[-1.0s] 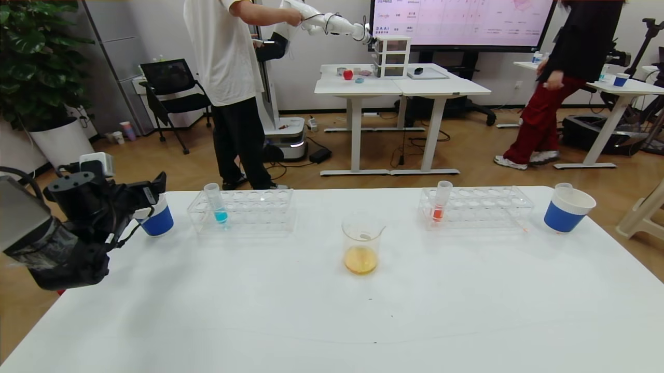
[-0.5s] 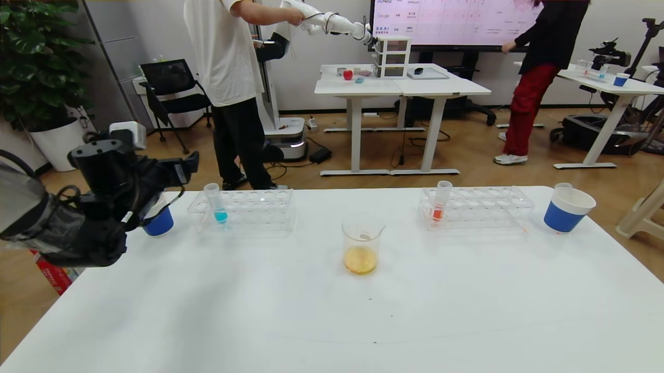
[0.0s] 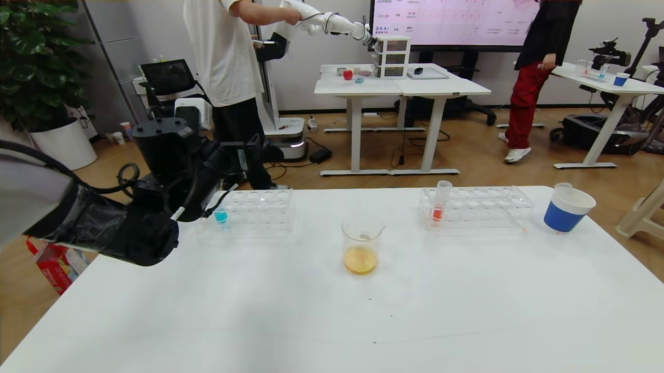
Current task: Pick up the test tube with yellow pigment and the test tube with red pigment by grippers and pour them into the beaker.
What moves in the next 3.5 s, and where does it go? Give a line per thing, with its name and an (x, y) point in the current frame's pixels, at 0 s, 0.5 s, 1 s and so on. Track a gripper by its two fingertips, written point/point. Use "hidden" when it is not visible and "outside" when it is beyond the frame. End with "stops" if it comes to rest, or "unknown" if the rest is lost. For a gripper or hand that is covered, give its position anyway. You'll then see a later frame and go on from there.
robot's left gripper: (206, 137)/(256, 136) (165, 100)/(225, 100) (61, 60)/(139, 58) outside/(22, 96) outside outside outside outside

